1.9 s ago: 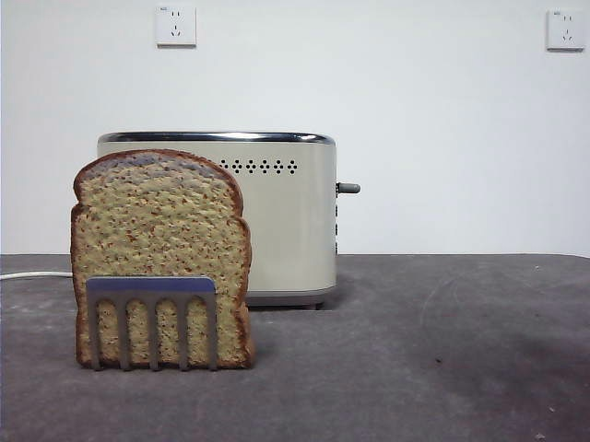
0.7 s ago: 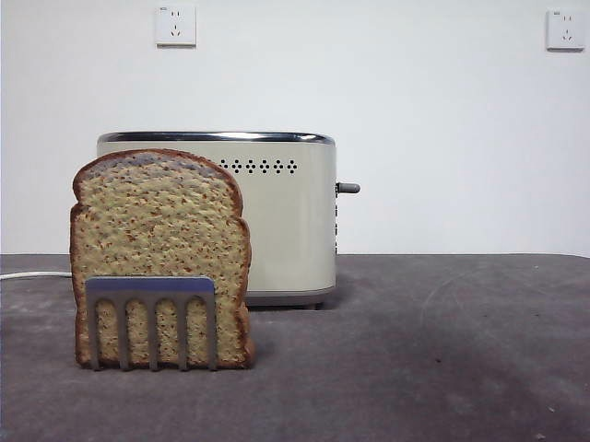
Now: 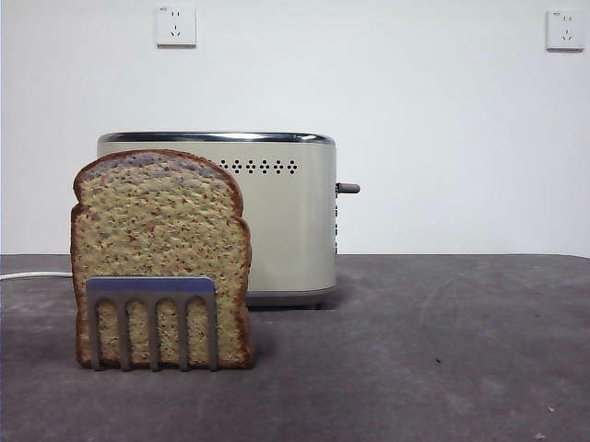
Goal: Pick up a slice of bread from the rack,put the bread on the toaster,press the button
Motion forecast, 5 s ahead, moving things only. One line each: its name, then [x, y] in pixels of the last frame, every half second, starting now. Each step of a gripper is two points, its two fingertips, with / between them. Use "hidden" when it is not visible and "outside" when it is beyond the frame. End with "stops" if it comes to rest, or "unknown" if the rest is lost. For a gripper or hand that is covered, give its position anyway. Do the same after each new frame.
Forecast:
slice of brown bread: [161, 261] [161, 261] [161, 261] [161, 261] [161, 259] [175, 171] [193, 20] [203, 61] [210, 118] [214, 141] [214, 141]
left gripper: outside outside outside outside [168, 206]/[183, 199] [187, 120]/[191, 115] outside [213, 53]/[216, 51] [218, 94]/[221, 92] [229, 110]/[227, 113] outside
right gripper: outside outside outside outside outside outside outside outside [554, 9]/[550, 4] [495, 23]/[491, 17] [389, 76]/[388, 71]

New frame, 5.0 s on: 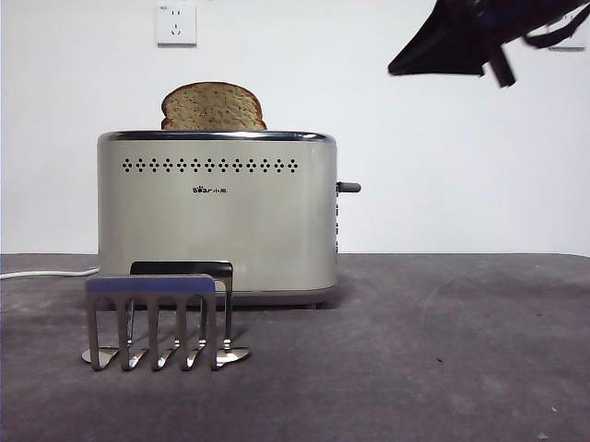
slice of brown bread: [214, 141] [214, 141] [214, 155] [213, 178] [213, 182] [211, 172] [208, 143] stops
grey toaster lever: [348, 188] [348, 188] [349, 201] [349, 228] [348, 233] [348, 214] [348, 188] stops
right gripper: [390, 74]/[389, 68] [363, 132]/[362, 128] [347, 186]/[345, 183] [344, 221]/[343, 217] [344, 227]/[343, 222] [354, 203]/[353, 199] [418, 8]/[415, 4] outside outside outside outside

